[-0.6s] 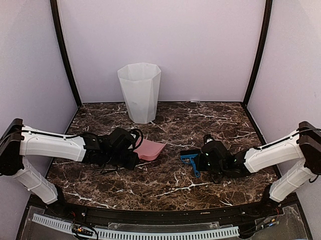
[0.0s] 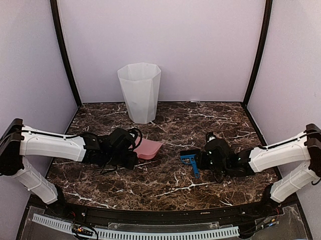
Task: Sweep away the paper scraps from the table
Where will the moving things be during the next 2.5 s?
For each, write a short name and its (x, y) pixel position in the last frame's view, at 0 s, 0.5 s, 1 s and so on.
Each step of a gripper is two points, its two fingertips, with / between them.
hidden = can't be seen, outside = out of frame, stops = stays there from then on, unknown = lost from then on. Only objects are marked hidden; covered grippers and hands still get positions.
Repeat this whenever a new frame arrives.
robot's left gripper: (132, 158)/(137, 160) (132, 161)/(137, 163) (128, 160)/(139, 163) (111, 132)/(128, 134) (76, 126)/(97, 123) (74, 127)/(94, 125)
robot's right gripper: (195, 157)/(203, 157) (196, 155)/(204, 155) (198, 151)/(207, 152) (203, 128)/(222, 130) (226, 112)/(244, 115) (225, 118)/(242, 119)

